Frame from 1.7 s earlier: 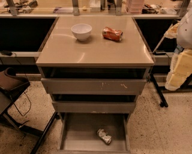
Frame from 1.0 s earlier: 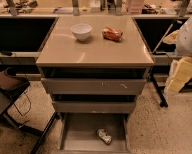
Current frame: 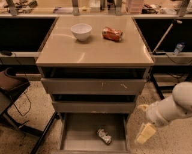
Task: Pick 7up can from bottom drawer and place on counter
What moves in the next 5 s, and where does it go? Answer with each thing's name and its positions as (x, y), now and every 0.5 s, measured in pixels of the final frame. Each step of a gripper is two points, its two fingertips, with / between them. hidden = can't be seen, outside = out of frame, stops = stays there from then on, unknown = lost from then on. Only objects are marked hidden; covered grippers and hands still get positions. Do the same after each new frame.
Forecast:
robot gripper: (138, 143)/(139, 107) (131, 149)/(136, 119) (126, 152)/(134, 125) (125, 152)/(133, 125) (118, 150)/(127, 125) (114, 144)/(126, 121) (110, 141)/(123, 120) (106, 141)/(119, 121) (100, 144)/(113, 127) (97, 143)/(110, 127) (95, 142)/(107, 128)

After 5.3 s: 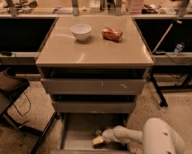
crushed silver 7up can: (103, 137) (101, 139) (102, 138) (103, 138) (104, 137) (108, 134) (121, 131) (123, 130) (131, 127) (132, 126) (136, 122)
robot gripper: (93, 142)/(106, 128) (94, 141)/(105, 130) (95, 138)/(104, 131) (97, 137)/(103, 132) (97, 137)/(103, 132) (101, 132)/(108, 129) (113, 127)/(121, 125) (116, 125)/(124, 124) (123, 121)/(133, 121) (125, 118)/(135, 119) (130, 113)/(141, 115)

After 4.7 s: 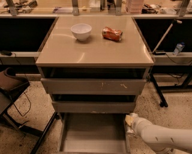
crushed silver 7up can: (132, 125) (138, 120) (144, 115) (152, 112) (156, 112) (159, 101) (157, 70) (153, 44) (154, 35) (147, 28) (140, 20)
robot gripper: (126, 117)/(136, 119) (132, 112)/(143, 113) (138, 106)/(149, 108) (145, 101)/(158, 104) (149, 100)/(165, 103) (152, 90)/(168, 92) (150, 58)/(168, 61) (146, 31)/(165, 34) (147, 22)/(166, 26) (140, 17)/(157, 20) (133, 12)/(148, 15)

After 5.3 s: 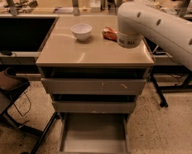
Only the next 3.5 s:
crushed silver 7up can: (139, 14) (138, 23) (136, 31) (133, 38) (132, 41) (132, 41) (132, 41) (133, 48)
robot gripper: (135, 4)/(153, 5) (132, 14)/(148, 16) (130, 23)/(144, 26) (128, 30)/(141, 34) (128, 33)/(140, 37) (127, 33)/(141, 37) (125, 33)/(143, 38) (122, 32)/(147, 39)

